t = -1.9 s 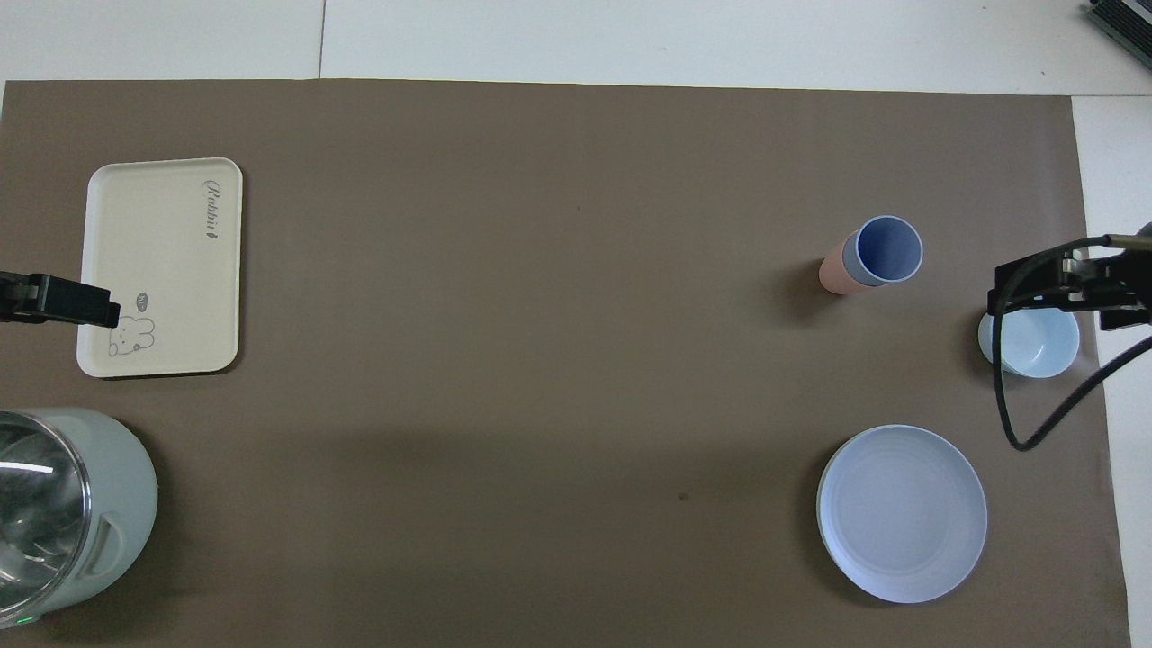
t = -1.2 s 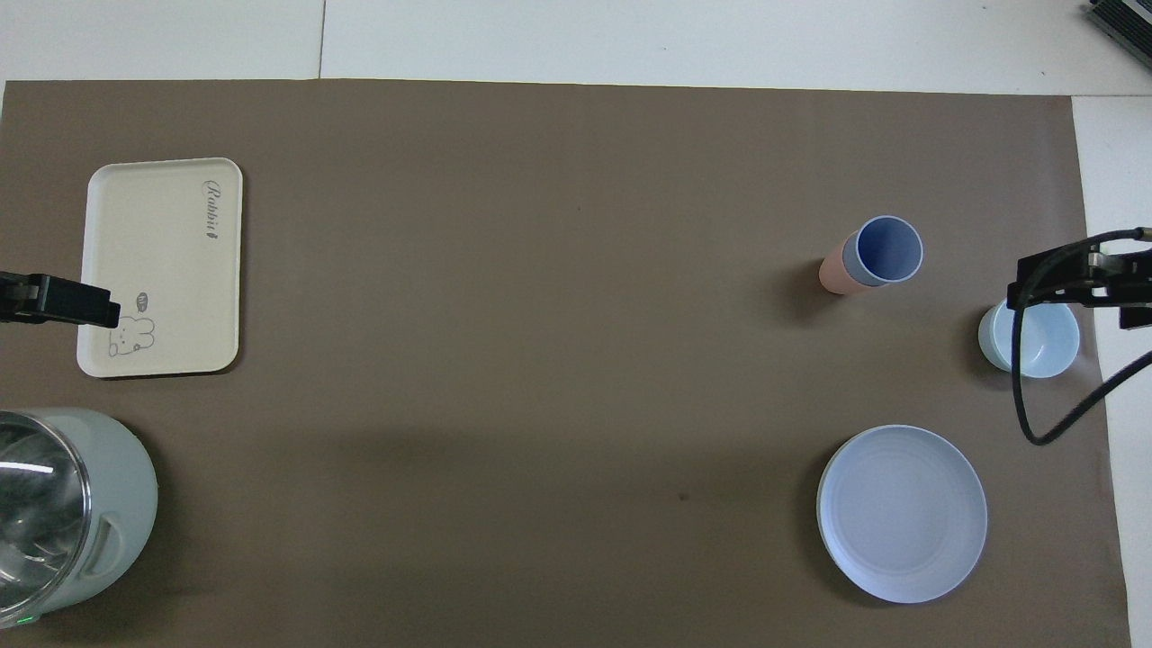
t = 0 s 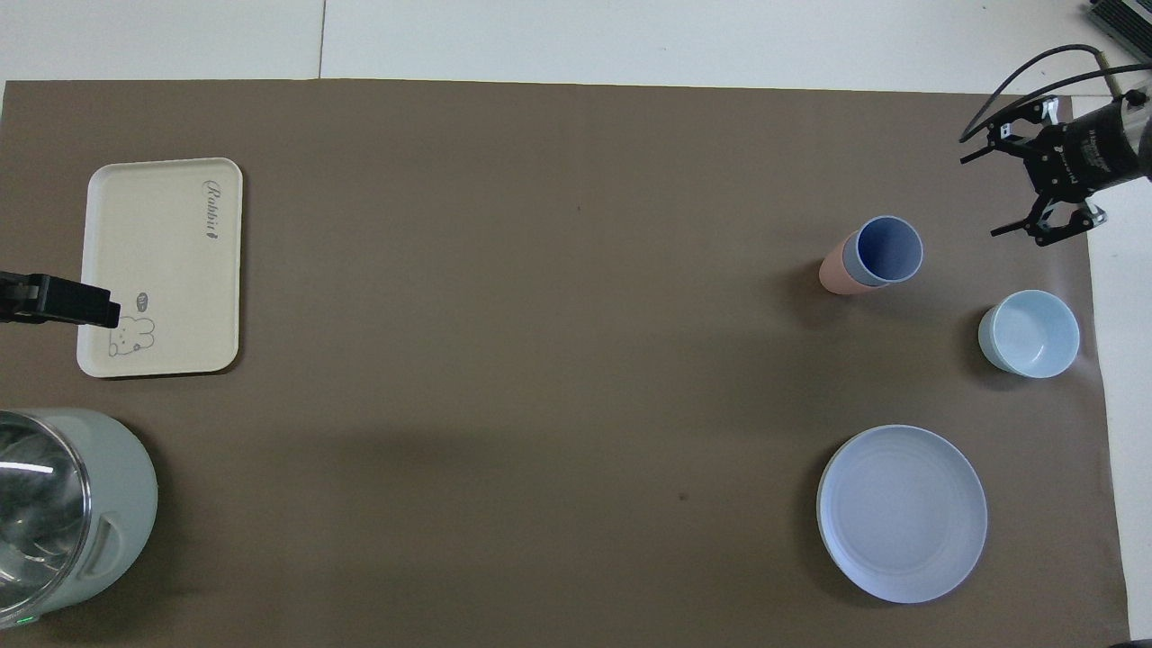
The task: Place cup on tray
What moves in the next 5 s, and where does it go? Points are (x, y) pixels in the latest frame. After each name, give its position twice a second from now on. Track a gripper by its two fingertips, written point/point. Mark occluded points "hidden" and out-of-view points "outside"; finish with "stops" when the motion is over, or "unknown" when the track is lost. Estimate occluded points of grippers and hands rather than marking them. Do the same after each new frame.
blue cup: (875, 256) (875, 256) (870, 256) (800, 256) (731, 257) (645, 259) (523, 264) (505, 268) (509, 262) (510, 257) (494, 252)
pink cup: (859, 263) (859, 263) (854, 263) (789, 263) (724, 263) (643, 265) (528, 270) (512, 274) (516, 269) (519, 265) (531, 257)
robot's left gripper: (110, 314)/(10, 310) (110, 314)/(10, 310) (110, 314)/(10, 310) (110, 314)/(10, 310) (110, 314)/(10, 310) (110, 314)/(10, 310) (194, 292)/(95, 295) (415, 241)/(334, 270) (494, 249)/(437, 272) (491, 253)/(459, 266) (477, 256)/(473, 258)
robot's right gripper: (993, 227)/(964, 161) (918, 258)/(896, 199) (873, 296)/(855, 238) (854, 301)/(840, 249) (782, 303)/(763, 251) (636, 292)/(624, 235) (532, 309)/(531, 247) (520, 310)/(520, 247) (521, 308)/(521, 245) (522, 305)/(524, 242) (527, 299)/(529, 236)

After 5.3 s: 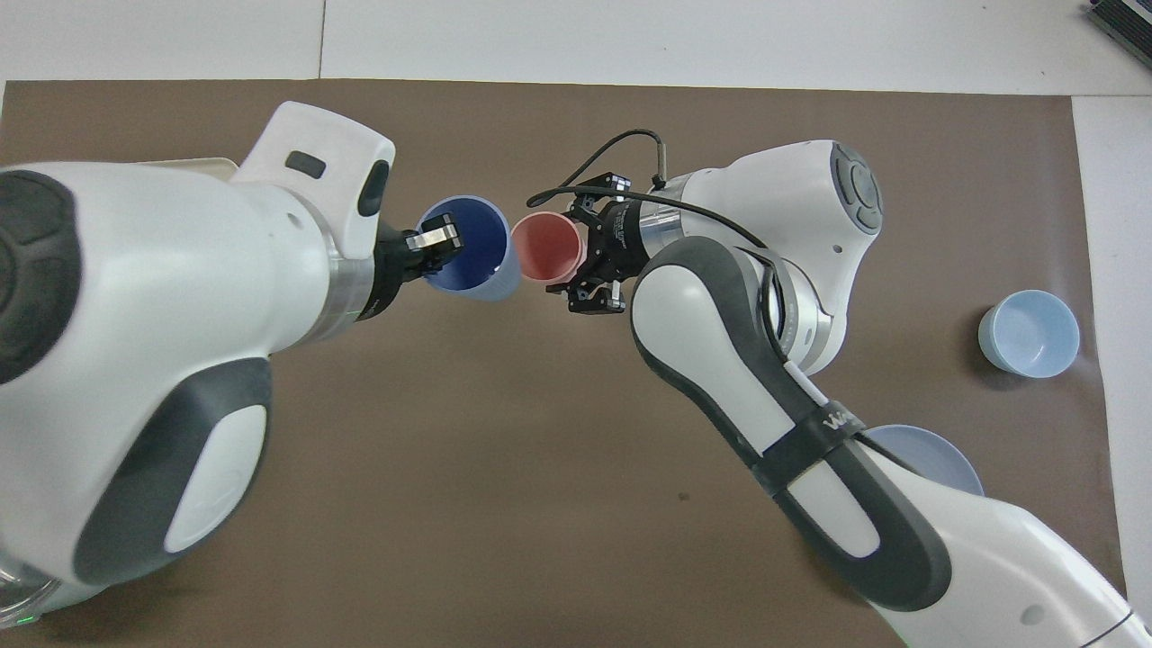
blue cup: (470, 248) (258, 241) (113, 255) (142, 302) (151, 292) stops
pink cup: (547, 248) (698, 231) (845, 251) (896, 272) stops
robot's left gripper: (430, 257)/(425, 259) (184, 230)/(179, 231) (62, 255)/(58, 256) (111, 302)/(108, 302) (113, 269)/(81, 274) (115, 257)/(36, 248) (173, 277)/(85, 267) (107, 291)/(4, 280) (181, 310)/(82, 297) (171, 310)/(71, 298) (168, 306)/(67, 295)
robot's right gripper: (553, 285)/(557, 223) (692, 267)/(699, 211) (844, 283)/(856, 232) (877, 301)/(887, 251) (894, 306)/(905, 243) (933, 316)/(931, 247) (939, 316)/(909, 252) (940, 328)/(879, 281) (1003, 314)/(921, 301) (1062, 298)/(965, 289) (1065, 310)/(967, 300)

